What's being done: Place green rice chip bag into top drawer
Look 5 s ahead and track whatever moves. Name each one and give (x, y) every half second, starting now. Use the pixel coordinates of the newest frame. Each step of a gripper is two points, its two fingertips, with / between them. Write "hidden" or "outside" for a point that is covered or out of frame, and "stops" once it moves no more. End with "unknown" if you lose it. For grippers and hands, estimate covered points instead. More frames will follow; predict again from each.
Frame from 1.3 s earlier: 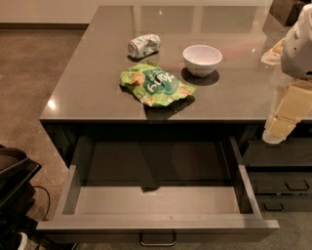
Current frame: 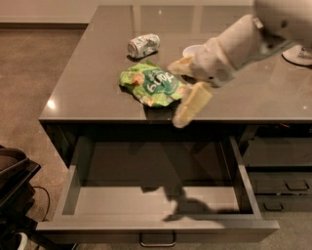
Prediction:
green rice chip bag: (155, 84) (155, 84) (155, 84) (155, 84) (155, 84) (155, 84) (154, 83) (152, 81) (151, 80) stops
robot gripper: (169, 68)/(178, 124) (138, 58)/(147, 116) (134, 55)/(142, 114) (146, 55)/(155, 114) (157, 52)/(166, 110) (161, 53)/(169, 109) (155, 61)/(160, 114) (154, 61)/(157, 110) (154, 64)/(155, 107) (154, 67)/(153, 104) (154, 70)/(152, 101)

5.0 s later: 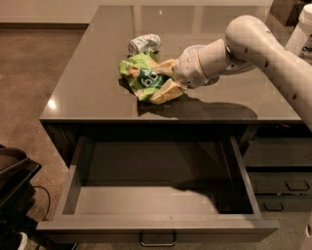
green rice chip bag: (150, 79) (148, 80) (151, 89) (163, 114) (169, 141) (175, 162) (178, 173) (177, 176) (176, 177) (179, 180) (180, 191)
robot gripper: (154, 70)/(152, 101) (151, 71)/(151, 102) (156, 82)/(155, 102) (164, 103)/(163, 119) (169, 130)/(165, 146) (174, 153)/(170, 167) (178, 163)/(174, 174) (177, 166)/(172, 177) (175, 166)/(172, 177) (179, 161)/(171, 180) (185, 150)/(169, 195)

